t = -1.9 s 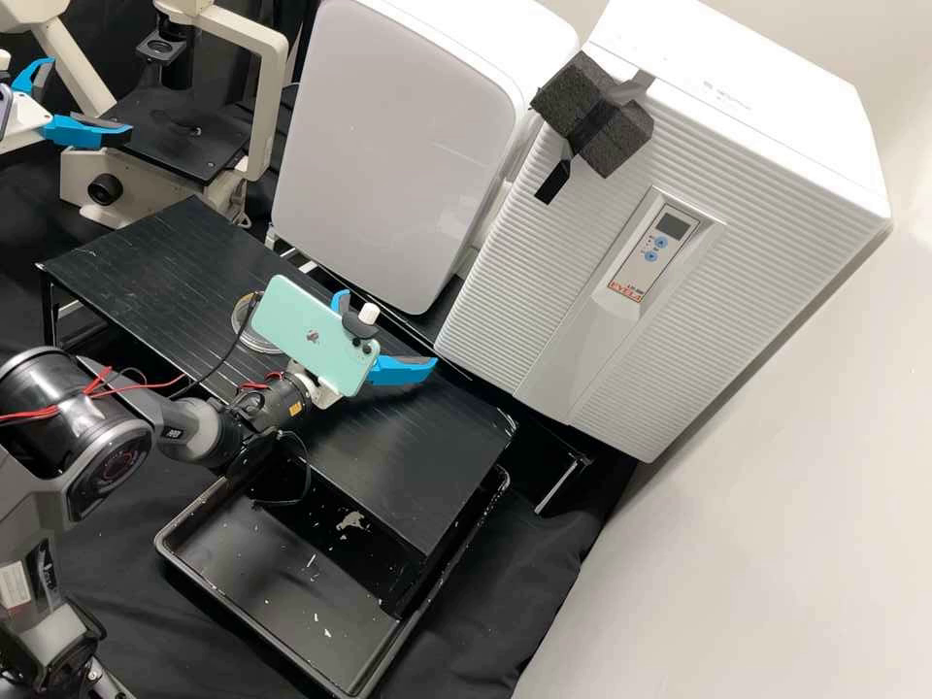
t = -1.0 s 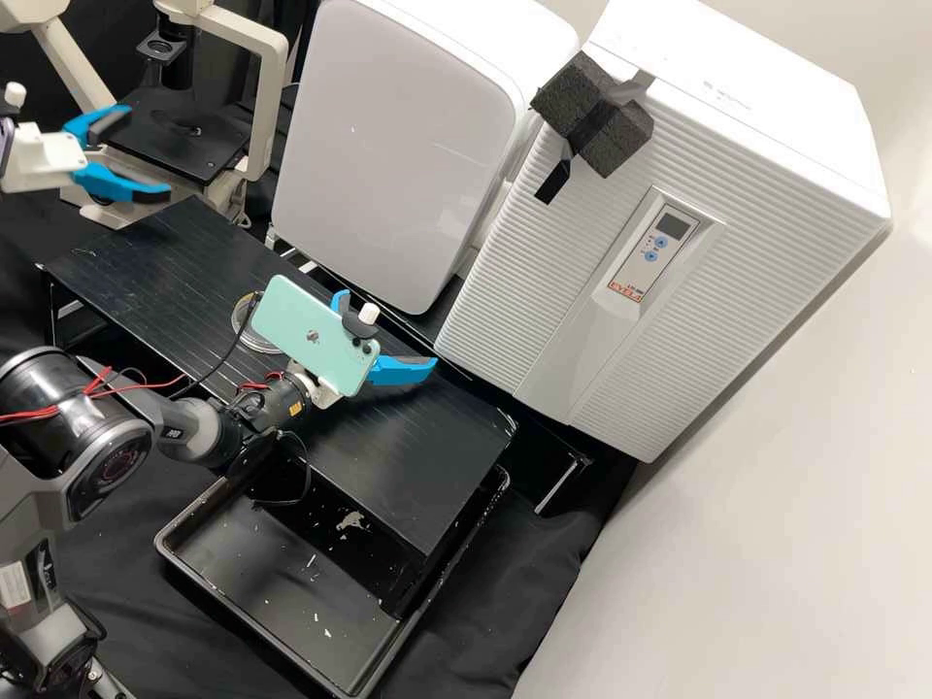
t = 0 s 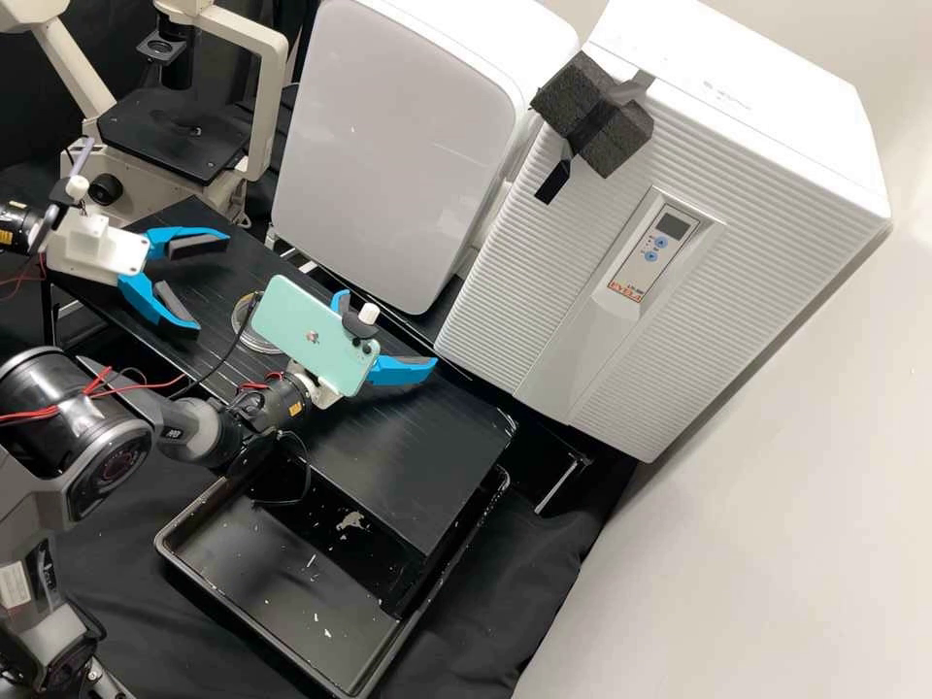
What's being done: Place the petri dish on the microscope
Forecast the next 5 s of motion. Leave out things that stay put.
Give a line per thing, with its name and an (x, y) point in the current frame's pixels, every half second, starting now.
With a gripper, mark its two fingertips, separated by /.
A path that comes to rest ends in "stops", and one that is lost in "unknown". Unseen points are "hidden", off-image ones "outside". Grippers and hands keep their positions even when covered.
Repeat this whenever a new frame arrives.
clear petri dish base: (268, 325) (268, 325) (268, 325) (268, 325) (268, 325) (268, 325) (271, 325) (271, 325) (245, 264) (213, 220) (187, 211)
clear petri dish lid: (268, 320) (268, 320) (268, 320) (268, 320) (268, 320) (268, 320) (271, 320) (271, 320) (244, 258) (213, 190) (187, 149)
left gripper: (230, 237)/(201, 328) (251, 255)/(222, 344) (272, 272)/(243, 359) (280, 278)/(254, 362) (285, 282)/(262, 362) (290, 285)/(269, 361) (290, 290)/(275, 357) (288, 290)/(274, 357) (258, 223)/(252, 289) (218, 156)/(228, 215) (181, 116)/(209, 168)

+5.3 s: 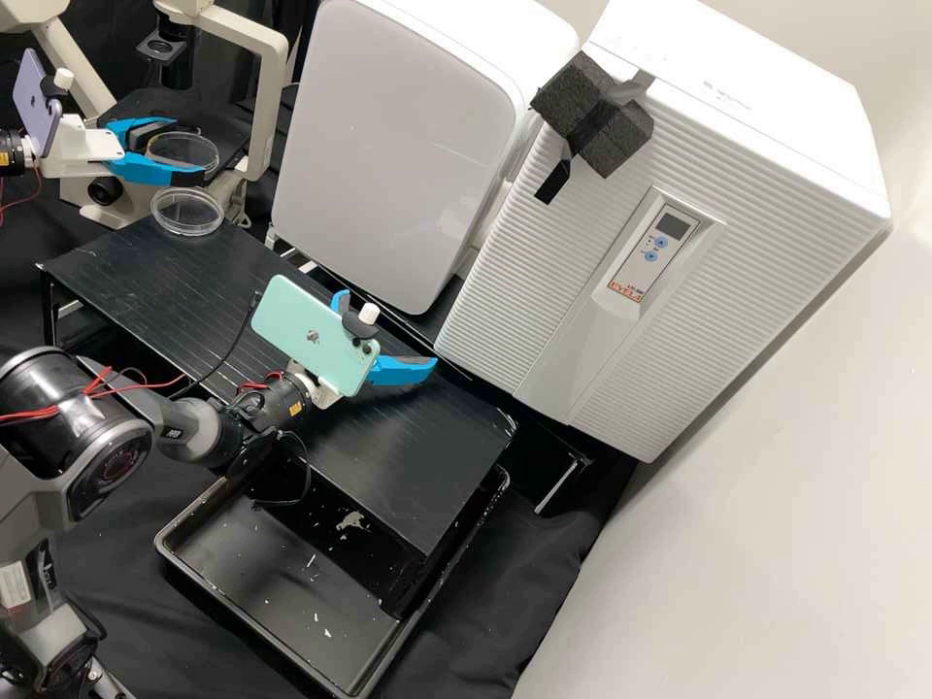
clear petri dish lid: (184, 153) (186, 166) (186, 182) (185, 198) (184, 196) (184, 191) (184, 188) (185, 198) (184, 202) stops
left gripper: (178, 121)/(205, 172) (184, 135)/(207, 185) (185, 150)/(205, 202) (186, 165)/(204, 219) (185, 163)/(204, 218) (183, 158)/(204, 212) (183, 156)/(204, 208) (185, 166)/(207, 217) (186, 167)/(205, 224) (182, 167)/(204, 235) (185, 175)/(209, 244)

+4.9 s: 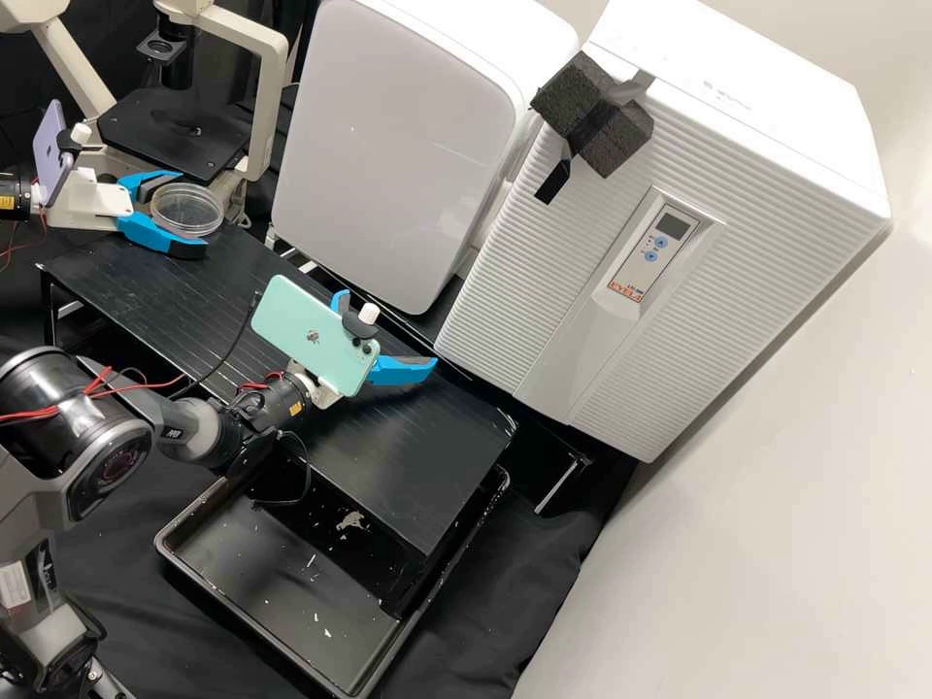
clear petri dish base: (186, 213) (190, 215) (194, 217) (195, 217) (192, 213) (169, 164) (163, 133) (176, 123) stops
clear petri dish lid: (186, 207) (190, 210) (194, 213) (195, 211) (192, 207) (169, 158) (163, 128) (176, 119) stops
left gripper: (184, 175)/(208, 245) (189, 178)/(210, 242) (194, 182)/(211, 240) (195, 182)/(213, 236) (192, 179)/(210, 232) (164, 132)/(190, 182) (154, 104)/(190, 149) (163, 96)/(204, 138) (163, 93)/(205, 137) (158, 92)/(202, 138) (154, 90)/(200, 138)

